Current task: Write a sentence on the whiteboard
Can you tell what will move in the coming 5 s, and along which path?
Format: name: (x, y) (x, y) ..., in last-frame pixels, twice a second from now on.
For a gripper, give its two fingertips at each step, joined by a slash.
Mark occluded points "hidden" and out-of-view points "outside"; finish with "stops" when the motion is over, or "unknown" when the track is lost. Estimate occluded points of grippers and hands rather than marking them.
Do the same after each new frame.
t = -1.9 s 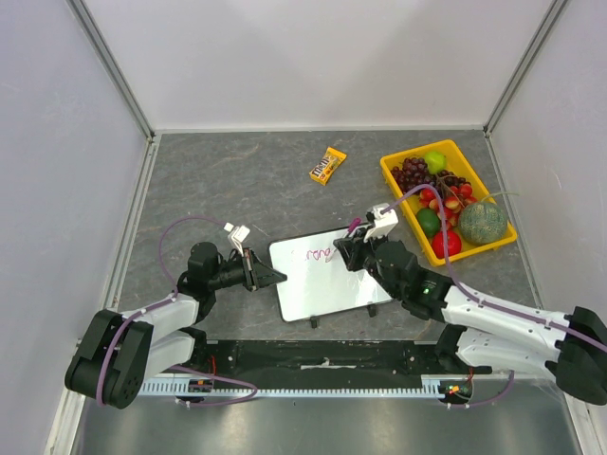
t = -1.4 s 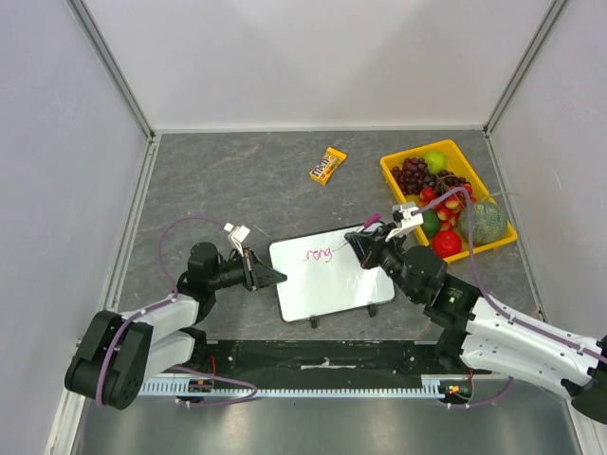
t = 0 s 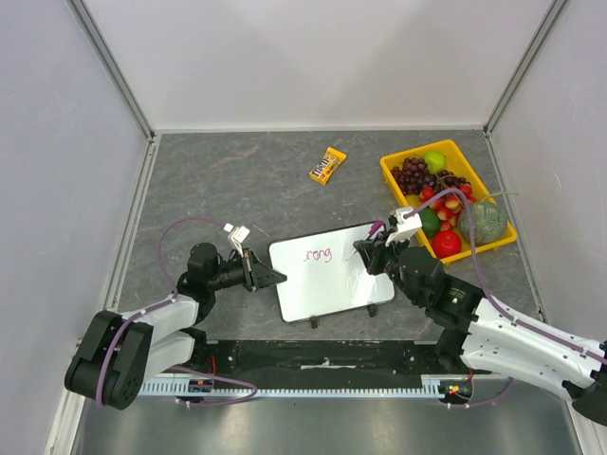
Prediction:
white marker with magenta cap: (364, 241) (361, 235) (357, 229) (355, 227) (356, 230) (358, 232) (355, 232) (362, 226) (362, 226) (363, 235) (363, 235)
robot's right gripper: (358, 242)/(359, 242) (354, 228)/(355, 228) (354, 226)/(354, 226) (350, 225)/(351, 225) (353, 231)/(353, 230) (353, 233)/(353, 233) (350, 231)/(350, 231) (357, 225)/(358, 225) (358, 226)/(359, 226) (359, 235)/(359, 235) (359, 240)/(359, 239)

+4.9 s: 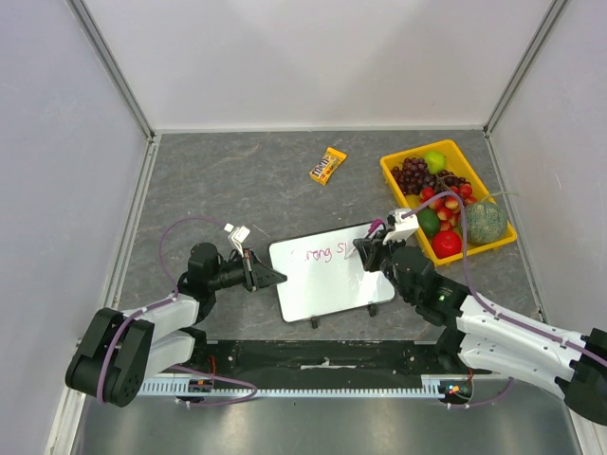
white marker with magenta cap: (363, 239) (363, 227) (362, 225) (365, 224) (365, 228) (367, 227) (371, 225) (372, 224) (372, 224) (373, 231) (371, 225)
robot's right gripper: (358, 240)/(359, 239) (358, 228)/(358, 228) (358, 226)/(359, 226) (360, 225)/(361, 225) (361, 229)/(361, 229) (358, 230)/(359, 230) (366, 225)/(366, 225) (367, 224)/(367, 224) (367, 225)/(367, 225) (369, 232)/(369, 232) (365, 218)/(365, 218)

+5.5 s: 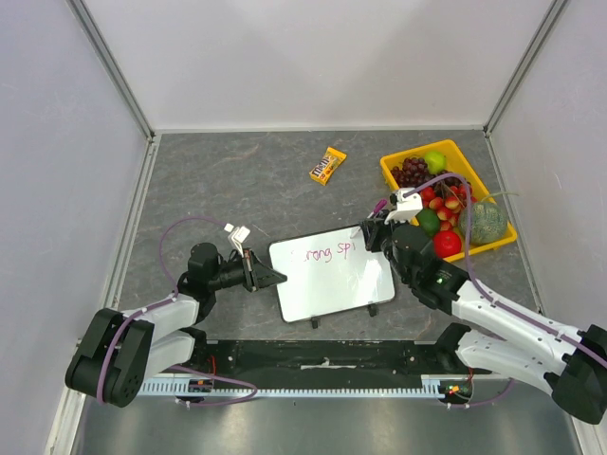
white marker with magenta cap: (368, 219) (378, 214) (384, 220) (384, 222) (383, 224) (376, 223) (371, 220) (372, 222) (374, 229) (373, 229) (374, 223)
robot's right gripper: (364, 219)/(365, 219) (371, 215)/(372, 215) (378, 219)/(378, 219) (379, 222)/(379, 222) (378, 225)/(378, 225) (371, 225)/(371, 225) (367, 221)/(367, 221) (368, 222)/(369, 222) (369, 229)/(369, 229) (368, 229)/(369, 229) (369, 224)/(370, 224)

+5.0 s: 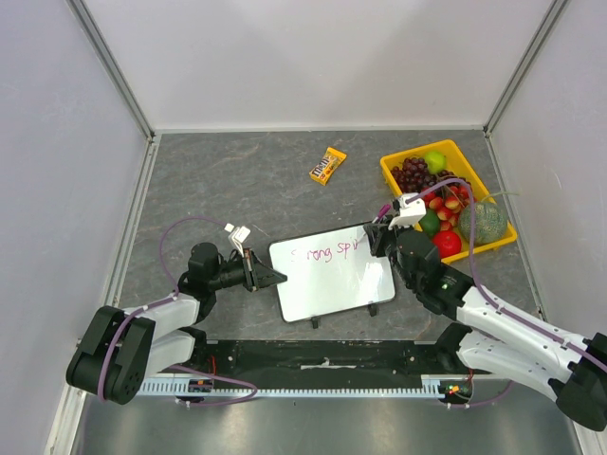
robot's right gripper: (369, 224)/(370, 224) (371, 222)/(372, 222) (373, 224)/(374, 224) (375, 219)/(375, 219) (376, 222)/(376, 222) (376, 226)/(377, 226) (377, 229)/(377, 229) (376, 218)/(376, 218) (375, 218)/(376, 218) (379, 215)/(380, 215) (381, 222)/(381, 222)

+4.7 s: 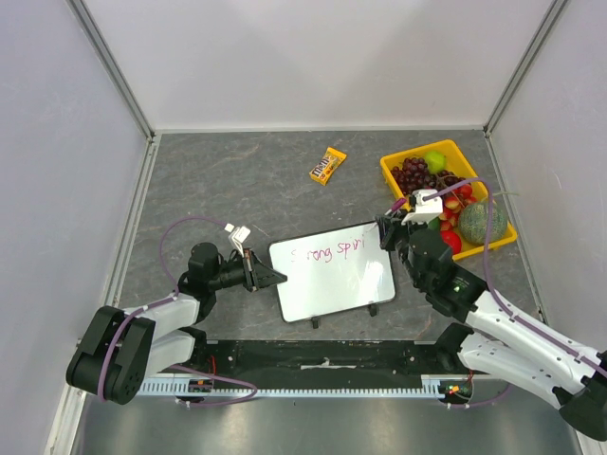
white marker with magenta cap: (383, 216) (384, 222) (381, 222) (385, 223) (388, 221) (386, 222) (384, 223) (383, 226) stops
robot's right gripper: (381, 215)/(382, 215) (381, 222)/(381, 222) (378, 222)/(378, 222) (384, 223)/(384, 223) (385, 222)/(386, 222) (381, 219)/(381, 219) (380, 223)/(380, 223) (379, 228)/(380, 228) (382, 229)/(383, 229) (390, 225)/(390, 225) (383, 231)/(383, 231)

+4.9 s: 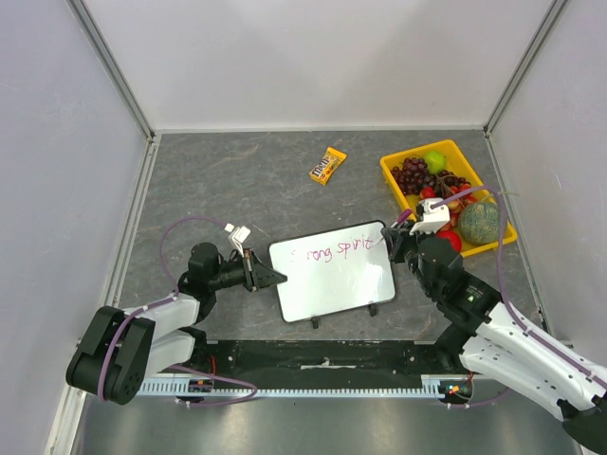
white marker with magenta cap: (392, 227) (374, 227) (328, 247) (310, 260) (308, 263) (308, 265) (309, 269) stops
robot's right gripper: (386, 229)/(387, 229) (368, 230)/(368, 230) (323, 247)/(324, 247) (304, 260)/(304, 260) (303, 263)/(304, 263) (304, 264)/(305, 264) (307, 267)/(308, 267) (307, 269)/(308, 269) (310, 267)/(310, 267) stops

